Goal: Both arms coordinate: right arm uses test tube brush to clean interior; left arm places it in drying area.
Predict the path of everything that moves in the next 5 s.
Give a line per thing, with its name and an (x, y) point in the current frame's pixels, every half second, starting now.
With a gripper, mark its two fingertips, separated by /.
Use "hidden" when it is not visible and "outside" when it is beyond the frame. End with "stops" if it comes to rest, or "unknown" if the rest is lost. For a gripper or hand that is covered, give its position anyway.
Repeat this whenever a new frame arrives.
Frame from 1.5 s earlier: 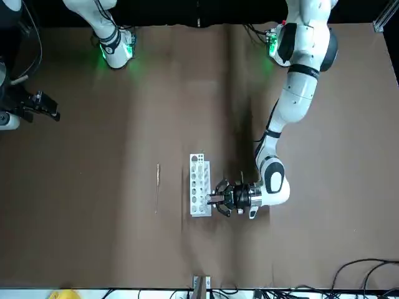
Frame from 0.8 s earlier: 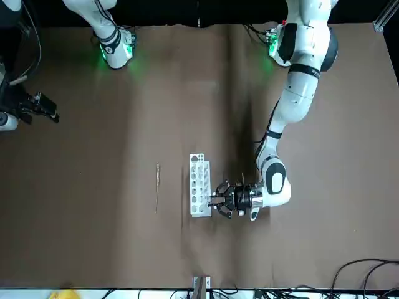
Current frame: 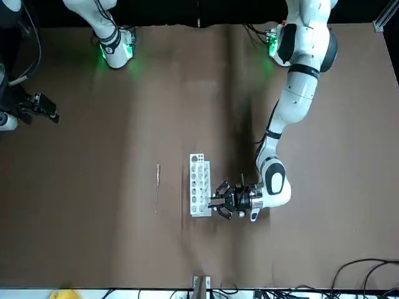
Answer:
right gripper: (209, 198)/(209, 207) (209, 199)/(208, 208) (209, 199)/(208, 208) (208, 200)/(208, 209) (208, 201)/(208, 209) (208, 201)/(207, 209) (208, 201)/(207, 209) (208, 201)/(207, 209) (208, 197)/(209, 215) (222, 198)/(224, 225) (265, 185)/(260, 209)

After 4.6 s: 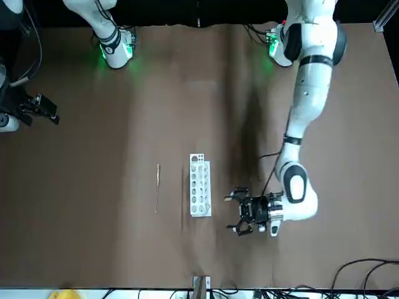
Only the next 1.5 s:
right gripper: (226, 198)/(228, 227) (275, 182)/(268, 205) (304, 170)/(305, 175) (322, 125)/(322, 130)

